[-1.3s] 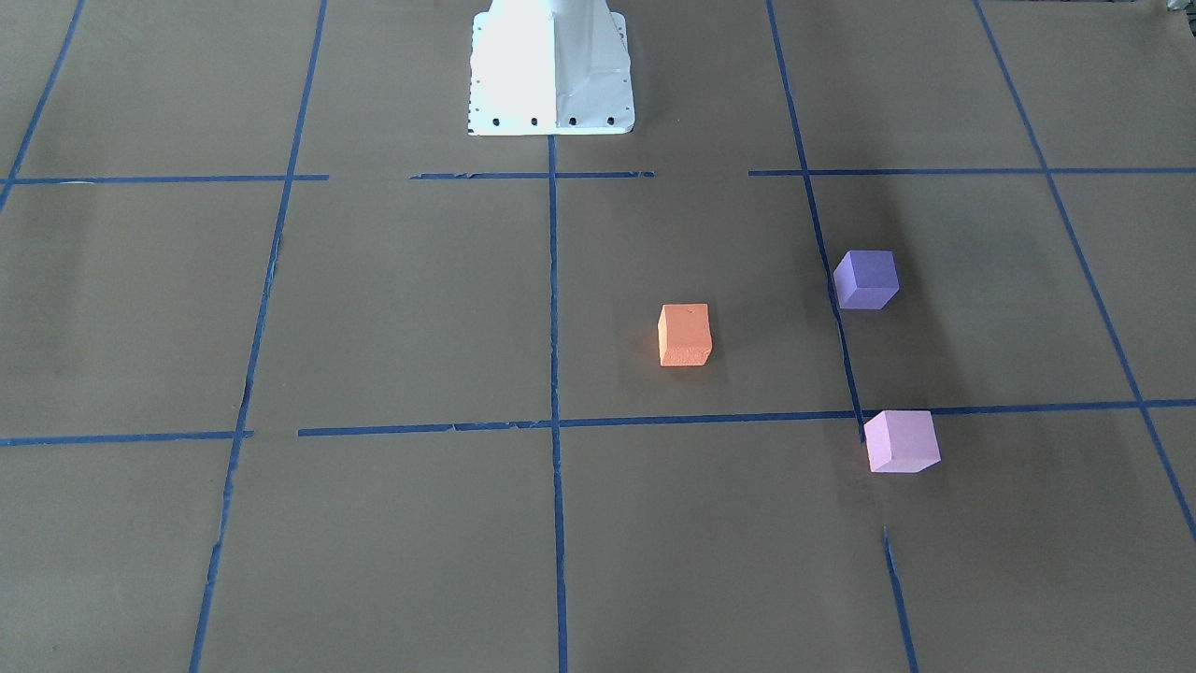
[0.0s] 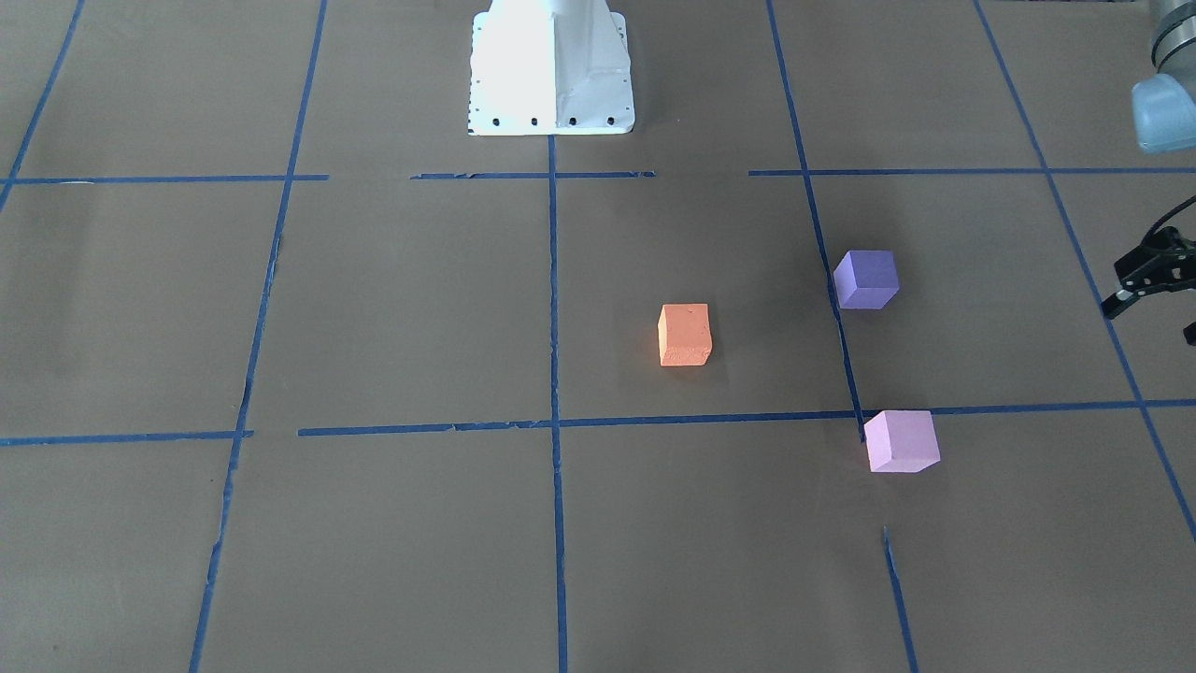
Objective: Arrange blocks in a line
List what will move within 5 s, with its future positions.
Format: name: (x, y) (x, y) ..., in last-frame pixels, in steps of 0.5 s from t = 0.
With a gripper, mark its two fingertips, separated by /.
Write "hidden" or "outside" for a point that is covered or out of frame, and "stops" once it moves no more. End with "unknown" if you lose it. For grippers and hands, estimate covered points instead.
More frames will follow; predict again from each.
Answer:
orange block: (684, 335) (684, 335) (684, 335) (684, 335) (684, 335) (726, 334) (808, 333) (890, 333) (886, 335) (881, 338) (875, 340)
robot's left gripper: (1184, 339)/(1108, 314) (971, 374)/(897, 352) (797, 356)/(728, 339) (729, 336)/(663, 330) (717, 333)/(654, 330) (702, 328)/(657, 326) (814, 327)/(774, 326) (901, 325)/(863, 321) (892, 334)/(856, 330) (976, 339)/(909, 334) outside/(1145, 310)

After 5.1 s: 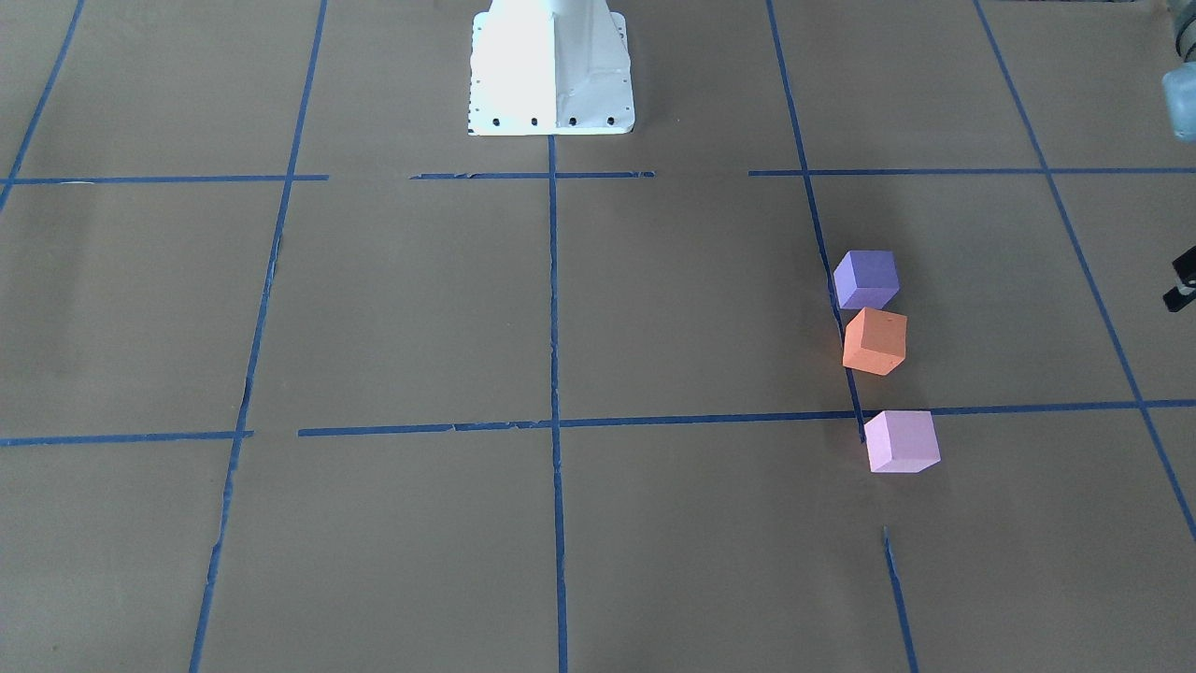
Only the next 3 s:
robot's left gripper: outside/(1165, 306) outside outside stops

